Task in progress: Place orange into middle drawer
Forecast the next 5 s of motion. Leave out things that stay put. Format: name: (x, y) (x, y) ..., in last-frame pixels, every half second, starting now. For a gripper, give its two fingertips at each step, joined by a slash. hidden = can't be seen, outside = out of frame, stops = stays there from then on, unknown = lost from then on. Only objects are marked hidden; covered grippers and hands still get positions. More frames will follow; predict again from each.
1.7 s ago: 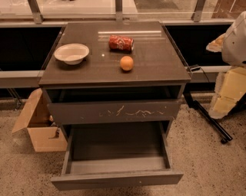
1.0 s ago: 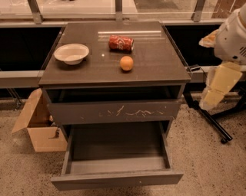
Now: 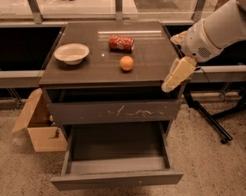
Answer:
orange: (126, 63) (126, 63) (126, 63) (126, 63) (126, 63) (126, 63) (126, 63) (127, 63) (127, 62) (126, 62) (122, 55)
robot gripper with yellow fingers: (165, 89)/(172, 39) (160, 85)/(169, 39) (147, 78)/(160, 37) (133, 71)/(149, 37) (126, 72)/(143, 41) (121, 73)/(140, 44) (121, 74)/(140, 47) (121, 73)/(138, 50) (120, 68)/(131, 53) (120, 65)/(126, 54) (116, 60)/(121, 47)

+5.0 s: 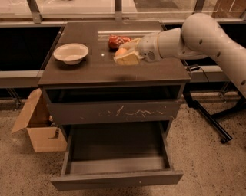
orange: (122, 55) (120, 53) (119, 67) (119, 90) (119, 113) (119, 117) (121, 129) (124, 140) (127, 145) (129, 148) (130, 150)
robot gripper with yellow fingers: (116, 60)/(121, 47) (114, 58)/(118, 44) (113, 73)/(117, 58) (112, 95)/(117, 81) (112, 118)/(117, 103) (113, 123)/(118, 108) (116, 135)/(120, 121) (118, 144)/(123, 132) (121, 149)/(126, 138) (124, 152)/(128, 141) (125, 154)/(130, 144)

